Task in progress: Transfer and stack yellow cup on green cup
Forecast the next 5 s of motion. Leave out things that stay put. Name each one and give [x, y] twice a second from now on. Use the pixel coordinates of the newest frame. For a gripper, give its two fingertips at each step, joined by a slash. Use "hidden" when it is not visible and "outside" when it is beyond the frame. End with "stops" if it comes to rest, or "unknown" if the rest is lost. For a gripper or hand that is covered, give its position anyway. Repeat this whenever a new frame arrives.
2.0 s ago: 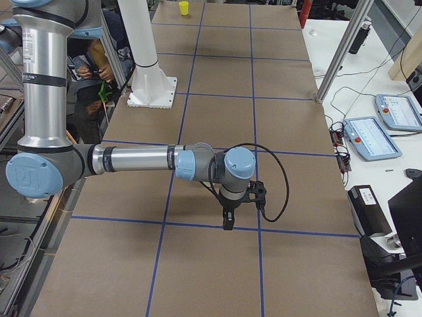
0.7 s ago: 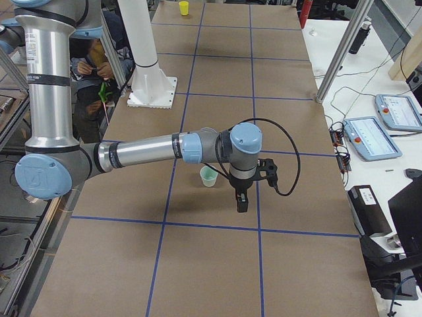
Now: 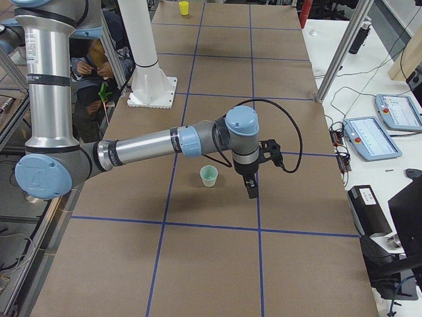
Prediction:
robot's left gripper: outside outside outside outside outside outside outside outside outside [189, 3]/outside [187, 7]/[193, 3]
robot's right gripper: [245, 175]/[252, 197] [246, 175]/[253, 196] [243, 178]/[250, 199] [242, 178]/[247, 200] [240, 179]/[244, 201] [235, 185]/[238, 207] stops

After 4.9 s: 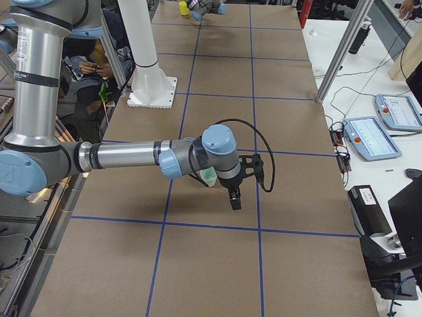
robot's left gripper: [187, 6]/[193, 3] [186, 9]/[193, 5] [184, 12]/[190, 8] [181, 13]/[187, 9] [181, 13]/[187, 9] [181, 11]/[187, 8] [181, 10]/[187, 7] [180, 9]/[186, 6] [180, 9]/[185, 6] [180, 9]/[185, 7] [180, 4]/[185, 3]

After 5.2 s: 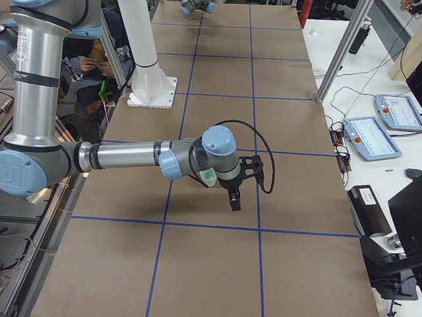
yellow cup: hidden hidden hidden hidden hidden hidden hidden hidden [270, 5] [257, 16] [242, 33]
robot's left gripper: [179, 0]/outside outside outside outside outside outside outside outside/[274, 1] [273, 3]/[268, 8] [265, 14]/[256, 17] [248, 36]/[238, 37]
robot's right gripper: [235, 185]/[238, 207] [236, 185]/[239, 207] [238, 183]/[241, 205] [243, 178]/[246, 200] [247, 170]/[250, 192] [248, 167]/[249, 190] [249, 166]/[249, 189] [251, 164]/[250, 187] [251, 158]/[251, 181] [258, 144]/[258, 167] [269, 116]/[269, 138]

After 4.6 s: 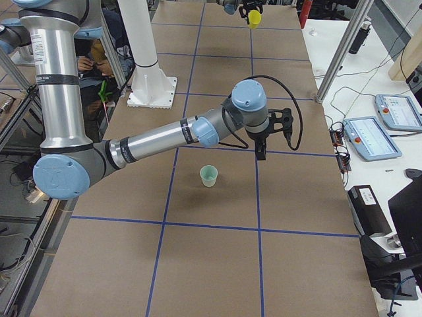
yellow cup: [254, 18] [238, 38] [235, 45] [235, 52] [235, 59] stops
robot's left gripper: [261, 19]/[252, 21] [244, 41]/[234, 42] [240, 51]/[229, 52] [242, 59]/[231, 60] [242, 63]/[231, 64] [241, 64]/[230, 65] [240, 64]/[228, 65] stops
robot's right gripper: [261, 137]/[262, 160] [271, 109]/[271, 131] [271, 84]/[271, 104] [258, 62]/[260, 81] [245, 51]/[246, 68] [238, 50]/[240, 66] [240, 51]/[241, 66] [237, 54]/[239, 68] [235, 56]/[236, 70] [231, 59]/[232, 72] [230, 61]/[232, 73]

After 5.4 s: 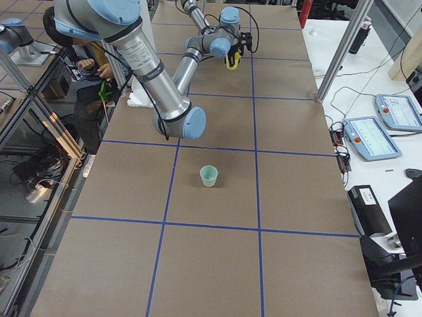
yellow cup: [232, 61] [232, 61] [236, 64] [249, 71] [261, 79] [269, 96] [273, 119] [270, 129] [264, 133] [241, 142] [225, 153]
robot's left gripper: [238, 63]/[226, 64] [239, 62]/[224, 63] [240, 63]/[224, 63] [240, 63]/[224, 63] [242, 64]/[228, 65] [259, 60]/[246, 63] [272, 46]/[263, 53] [272, 33]/[266, 41] [270, 12]/[264, 20] outside outside
robot's right gripper: [231, 64]/[231, 68] [231, 65]/[231, 66] [233, 68]/[233, 68] [243, 71]/[243, 72] [260, 82]/[260, 83] [274, 106]/[274, 107] [276, 126]/[276, 127] [272, 133]/[272, 134] [261, 140]/[261, 141] [243, 146]/[243, 147] [222, 162]/[222, 163]

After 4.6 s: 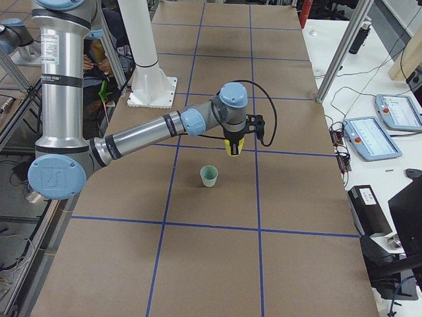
yellow cup: [234, 145] [221, 155] [210, 165] [209, 168] [209, 172] stops
robot's right gripper: [237, 149]/[237, 150] [217, 165]/[217, 166] [209, 168]/[209, 169] [209, 172]/[209, 173] [209, 173]/[209, 174] [210, 167]/[211, 178] [219, 161]/[219, 180] [230, 180]/[232, 201] [228, 194]/[231, 216] [226, 198]/[229, 220] [226, 198]/[229, 220]

